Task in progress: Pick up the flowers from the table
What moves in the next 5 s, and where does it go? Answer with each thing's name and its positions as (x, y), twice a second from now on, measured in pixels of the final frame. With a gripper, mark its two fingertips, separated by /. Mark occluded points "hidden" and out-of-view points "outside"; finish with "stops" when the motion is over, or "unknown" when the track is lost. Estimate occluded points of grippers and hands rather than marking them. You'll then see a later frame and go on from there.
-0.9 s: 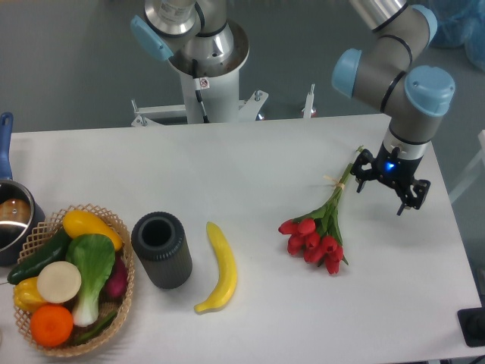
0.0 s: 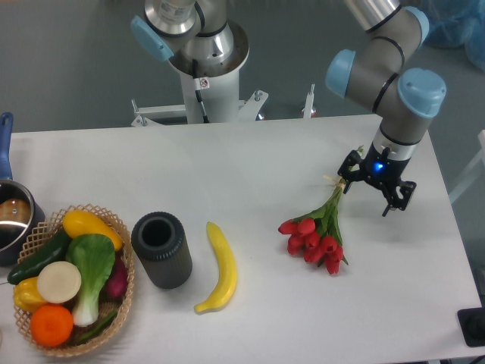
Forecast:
gripper: (383, 213)/(347, 192) (375, 212)/(339, 192) (350, 209)/(318, 187) (346, 210)/(315, 188) (345, 214)/(315, 192) (341, 218)/(312, 195) (334, 216)/(312, 197) (329, 213)/(313, 200) (327, 209)/(314, 198) (325, 207)/(315, 198) (331, 201)/(319, 192)

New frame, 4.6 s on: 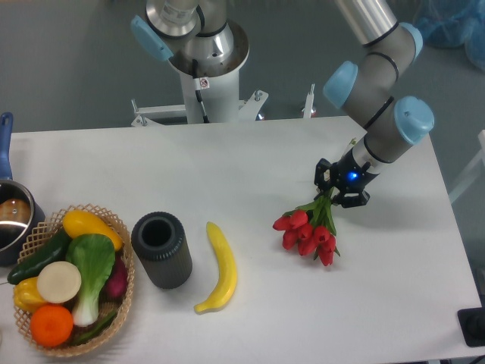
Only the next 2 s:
bunch of red tulips: (314, 218) (323, 217) (331, 216) (336, 201) (311, 190)
gripper: (327, 206)/(316, 197) (332, 200)/(320, 191) (335, 203)/(320, 195) (331, 195)/(313, 186) (306, 203)/(288, 191)

